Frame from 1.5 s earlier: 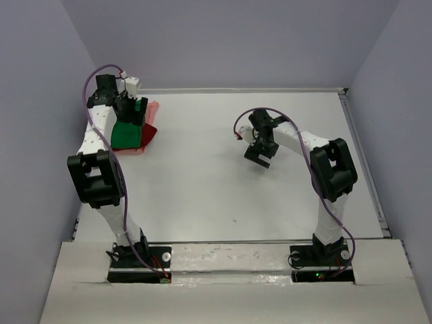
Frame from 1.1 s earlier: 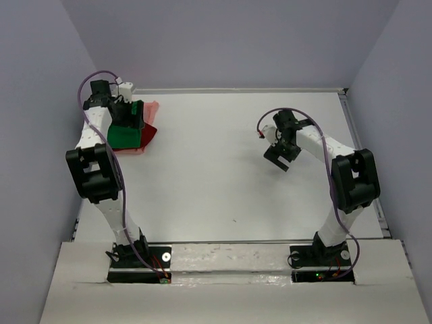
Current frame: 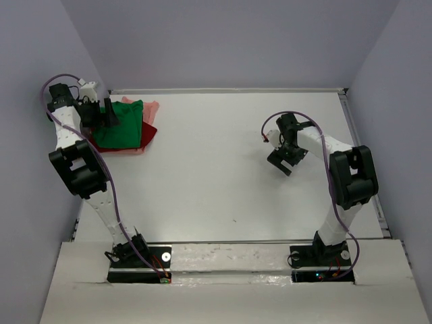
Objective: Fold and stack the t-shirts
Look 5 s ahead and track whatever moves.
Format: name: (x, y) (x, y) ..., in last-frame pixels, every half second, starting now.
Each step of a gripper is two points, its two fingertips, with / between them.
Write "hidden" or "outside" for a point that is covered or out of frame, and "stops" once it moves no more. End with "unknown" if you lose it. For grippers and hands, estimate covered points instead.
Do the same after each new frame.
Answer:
robot's left gripper: (103, 123)/(120, 123) (90, 118)/(109, 118) (90, 126)/(110, 126) (89, 123)/(111, 123) (84, 105)/(108, 107) (111, 104)/(130, 105) (118, 115)/(129, 112) (119, 119)/(125, 119) (132, 129)/(135, 131) (119, 112)/(127, 115) (132, 106)/(150, 115)

